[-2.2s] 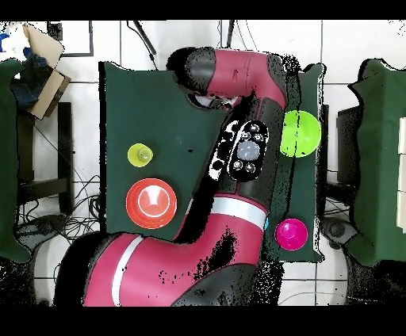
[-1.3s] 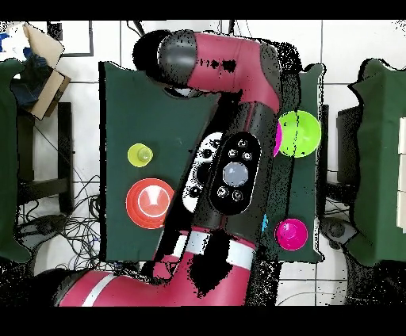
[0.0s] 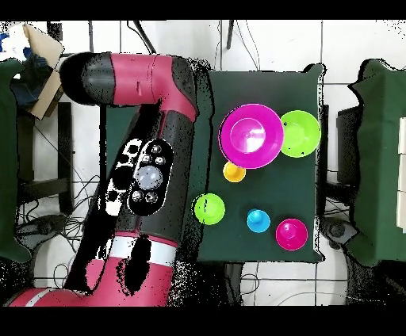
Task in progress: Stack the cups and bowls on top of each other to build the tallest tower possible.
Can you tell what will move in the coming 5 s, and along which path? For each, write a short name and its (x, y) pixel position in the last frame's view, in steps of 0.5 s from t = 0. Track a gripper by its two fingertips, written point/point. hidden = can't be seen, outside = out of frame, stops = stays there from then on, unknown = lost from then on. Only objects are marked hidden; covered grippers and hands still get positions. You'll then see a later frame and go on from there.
gripper: (153, 73)/(164, 84) (156, 85)/(166, 96) (155, 94)/(165, 104) (150, 107)/(159, 117) (156, 112)/(163, 122) (157, 109)/(165, 119) (147, 108)/(155, 119) (138, 107)/(146, 118) (130, 111)/(138, 122) (126, 118)/(134, 129) (135, 128)/(142, 138)

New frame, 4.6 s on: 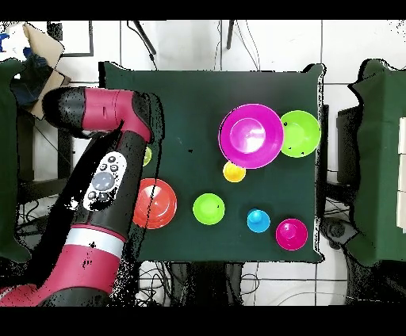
gripper: (129, 121)/(137, 132) (138, 133)/(145, 142) (148, 136)/(154, 146) (150, 137)/(155, 147) (149, 138)/(154, 149) (144, 139)/(150, 149) (140, 139)/(146, 149) (140, 134)/(146, 144) (138, 132)/(144, 143) (142, 136)/(143, 139) (143, 135)/(143, 135)

